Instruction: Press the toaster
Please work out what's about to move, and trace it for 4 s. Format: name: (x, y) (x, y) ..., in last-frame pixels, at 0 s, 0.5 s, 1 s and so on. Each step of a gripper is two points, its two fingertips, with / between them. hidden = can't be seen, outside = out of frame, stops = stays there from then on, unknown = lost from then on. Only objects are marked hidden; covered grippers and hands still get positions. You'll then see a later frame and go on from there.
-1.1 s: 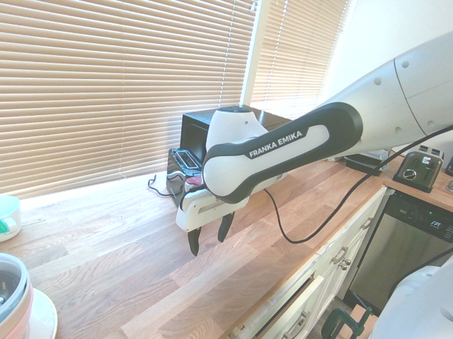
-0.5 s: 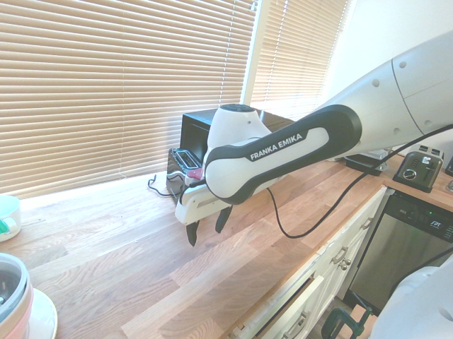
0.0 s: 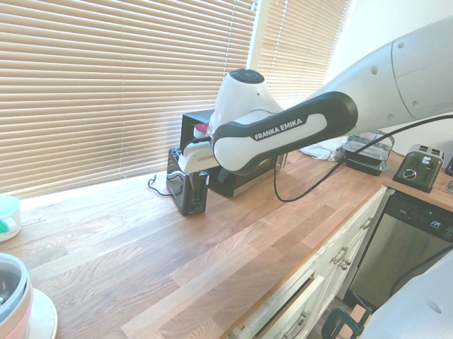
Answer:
white gripper with black fingers: (196, 192)/(220, 183) (191, 185)/(215, 177) (185, 179)/(210, 171) (185, 174)/(206, 168) (195, 173)/(206, 170) (200, 171)/(203, 170) (200, 171)/(203, 170) (200, 178)/(203, 178) (200, 184)/(202, 183)

